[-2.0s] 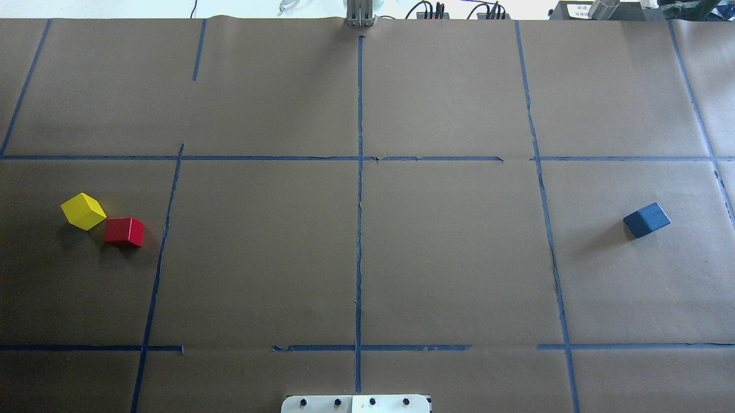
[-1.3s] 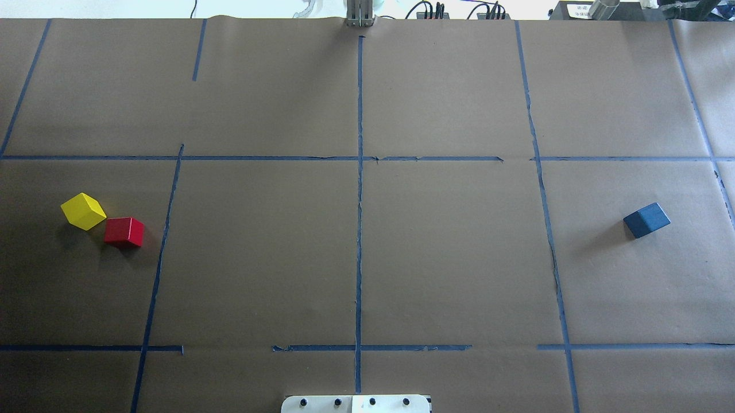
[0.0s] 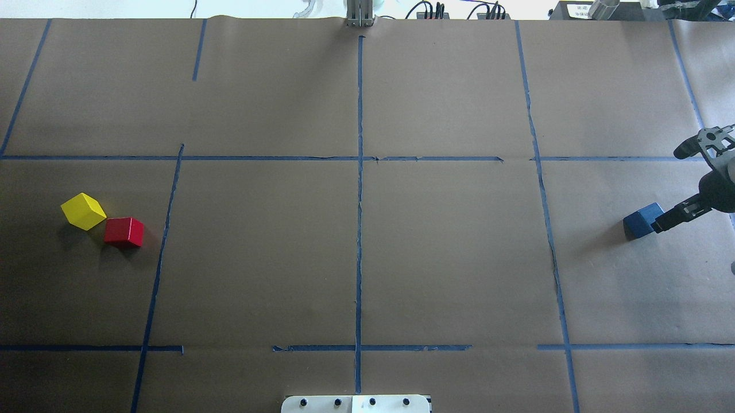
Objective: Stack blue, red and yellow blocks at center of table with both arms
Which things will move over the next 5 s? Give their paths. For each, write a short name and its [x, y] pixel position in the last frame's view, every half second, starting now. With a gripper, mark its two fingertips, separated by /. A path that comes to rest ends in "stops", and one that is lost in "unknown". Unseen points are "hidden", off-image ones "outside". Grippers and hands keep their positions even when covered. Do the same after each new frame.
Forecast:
blue block: [647, 220] [647, 220] [645, 218] [600, 214] [476, 214] [395, 216] [355, 220] stops
robot's left gripper: outside outside outside outside outside outside outside outside outside outside/[12, 176] [53, 220]/[97, 210]
robot's right gripper: [656, 227]/[690, 211] [637, 226]/[670, 210] [632, 226]/[654, 215] [599, 207]/[619, 198] [463, 207]/[488, 205] [364, 213]/[389, 216] [343, 219]/[367, 223] [344, 224]/[368, 226] [340, 218]/[378, 220] [371, 200]/[416, 203] [423, 197]/[468, 199]

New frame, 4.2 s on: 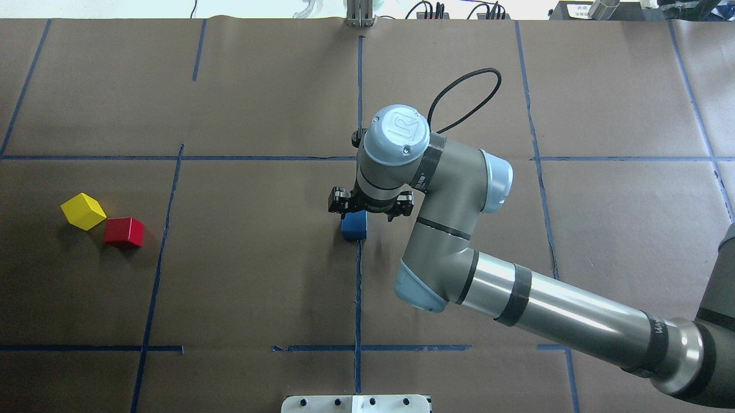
red block: [124, 233] [124, 233] [124, 233] [124, 233] [124, 233] [125, 233] [129, 228] [177, 192] [240, 181] [324, 204] [354, 213]
robot's left gripper: outside outside/[43, 184] [71, 234]/[116, 224] [99, 255]/[144, 248] [102, 257]/[145, 253] [98, 248]/[141, 246] [113, 241]/[141, 239] [170, 202]/[196, 200] [261, 203]/[288, 203] [327, 221]/[355, 224] [342, 223]/[369, 226]
robot's right gripper: [344, 215]/[387, 216] [392, 194]/[437, 197] [428, 201]/[473, 202] [429, 207]/[474, 208] [429, 208]/[474, 209] [429, 208]/[473, 209] [430, 208]/[475, 209] [454, 202]/[499, 202] [538, 199]/[583, 192] [566, 195]/[610, 187] [568, 195]/[611, 187]

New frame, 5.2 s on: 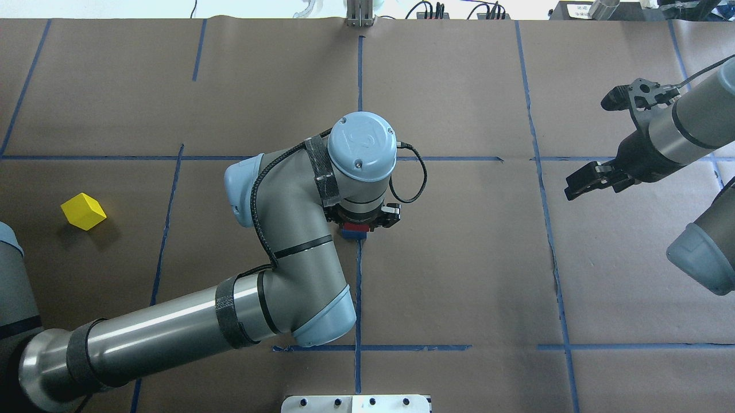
robot's left gripper: [343, 224]/[370, 227] [343, 224]/[370, 226] [341, 225]/[367, 226] [335, 222]/[374, 225] [315, 202]/[362, 203] [226, 184]/[273, 190] [101, 185]/[145, 194] [59, 211]/[106, 200] [62, 218]/[101, 195] stops

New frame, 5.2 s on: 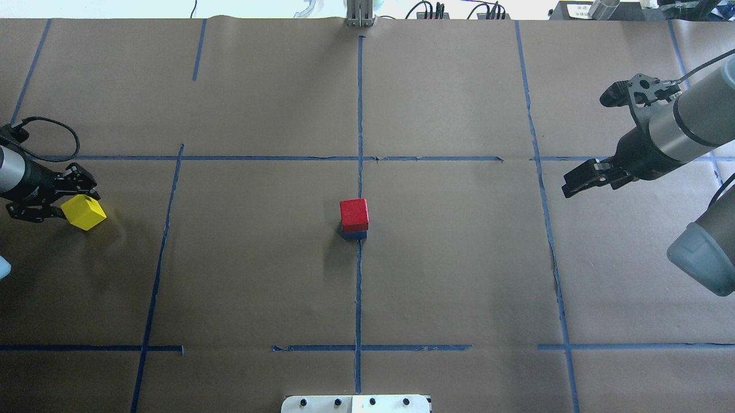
yellow block: [83, 211] [126, 187] [247, 203] [303, 209] [349, 201] stops
robot's left gripper: [67, 216]/[98, 197] [116, 194]/[138, 180] [229, 203]/[255, 192] [316, 206]/[344, 198] [333, 199]/[360, 194] [338, 201]/[366, 196] [339, 202]/[367, 197] [335, 202]/[368, 197] [330, 199]/[378, 191] [275, 191]/[327, 187] [97, 174]/[147, 187]
robot's right gripper: [565, 193]/[608, 185] [567, 190]/[610, 183] [579, 178]/[623, 172] [584, 173]/[629, 168] [585, 173]/[629, 168] [586, 173]/[631, 169] [586, 174]/[630, 169] [586, 174]/[630, 169] [586, 174]/[630, 170] [609, 171]/[654, 165] [717, 174]/outside

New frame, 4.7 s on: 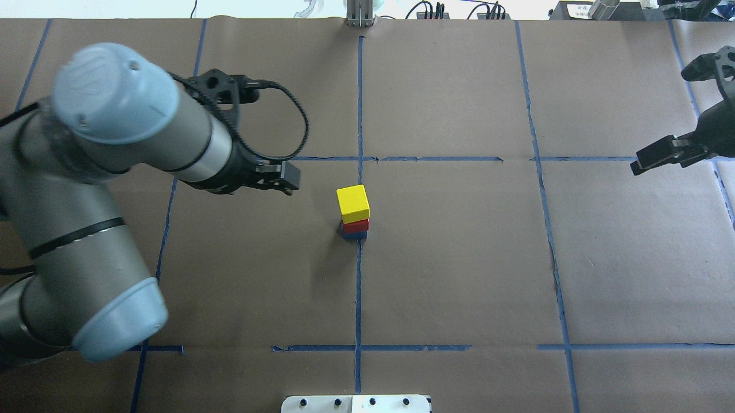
robot's left gripper: [226, 187]/[279, 189] [18, 166]/[66, 185] outside outside outside outside outside outside outside outside outside
robot's right gripper: [639, 170]/[683, 162] outside outside outside outside outside stops

